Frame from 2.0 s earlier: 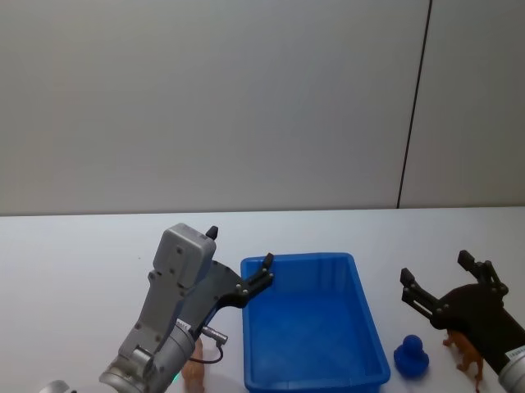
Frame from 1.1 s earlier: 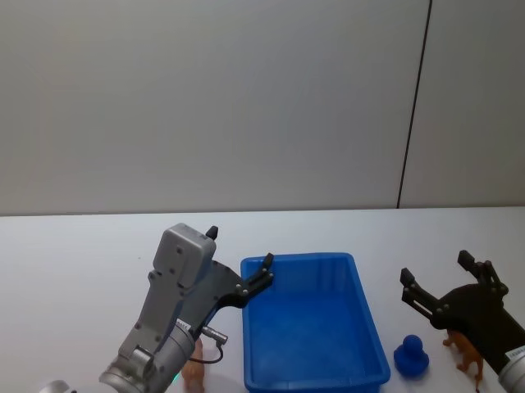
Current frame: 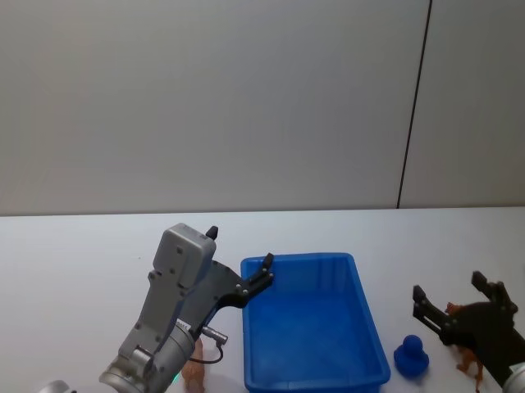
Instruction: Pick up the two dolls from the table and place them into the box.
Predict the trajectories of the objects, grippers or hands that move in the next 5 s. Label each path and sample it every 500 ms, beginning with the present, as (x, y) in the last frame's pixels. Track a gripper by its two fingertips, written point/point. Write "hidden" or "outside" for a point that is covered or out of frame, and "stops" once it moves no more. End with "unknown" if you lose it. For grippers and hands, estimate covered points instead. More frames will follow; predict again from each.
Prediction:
brown toy lion: (464, 339) (464, 339) (464, 339) (464, 339) (462, 331) (439, 311) (381, 313) (324, 316) (288, 309) stops
robot's right gripper: (416, 291)/(471, 276) (438, 314)/(494, 301) (449, 336)/(502, 324) (455, 347)/(490, 339) (460, 338)/(475, 334) (439, 310)/(454, 306) (384, 290)/(398, 284) (342, 289)/(364, 277) (346, 291)/(391, 270) (379, 302)/(428, 283) (393, 323)/(441, 305)

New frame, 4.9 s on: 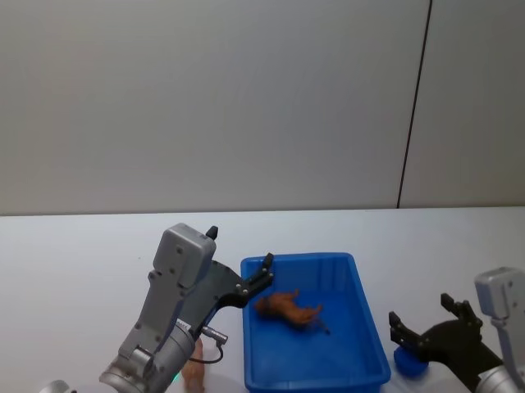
blue rubber duck: (411, 357) (411, 357) (412, 356) (412, 345) (393, 313) (354, 300) (321, 325) (300, 340) stops
robot's left gripper: (213, 230)/(266, 256) (213, 230)/(266, 256) (213, 230)/(266, 256) (213, 230)/(266, 256) (213, 230)/(266, 256) (213, 230)/(266, 256) (213, 230)/(266, 256) (213, 230)/(266, 256) (212, 232)/(264, 258) (194, 251)/(247, 272) (174, 280)/(227, 296)
robot's right gripper: (392, 318)/(440, 300) (392, 337)/(435, 320) (398, 342)/(421, 333) (400, 329)/(412, 324) (382, 298)/(391, 293) (341, 288)/(354, 280) (328, 292)/(361, 273) (359, 295)/(407, 275) (380, 299)/(429, 282) (386, 301)/(436, 284) (388, 301)/(438, 284)

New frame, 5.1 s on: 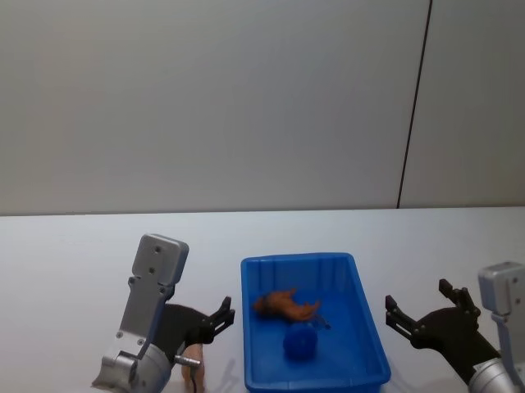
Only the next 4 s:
blue rubber duck: (300, 341) (300, 341) (300, 341) (300, 341) (300, 341) (300, 341) (300, 341) (320, 346) (340, 350)
pink toy pig: (193, 359) (193, 359) (193, 359) (190, 357) (195, 337) (207, 305) (218, 273) (250, 301) (281, 336)
robot's left gripper: (170, 288)/(223, 302) (161, 318)/(213, 328) (163, 338)/(214, 345) (173, 356)/(203, 358) (173, 353)/(193, 355) (174, 315)/(195, 319) (203, 273)/(223, 278) (244, 251)/(264, 258) (268, 240)/(308, 257)

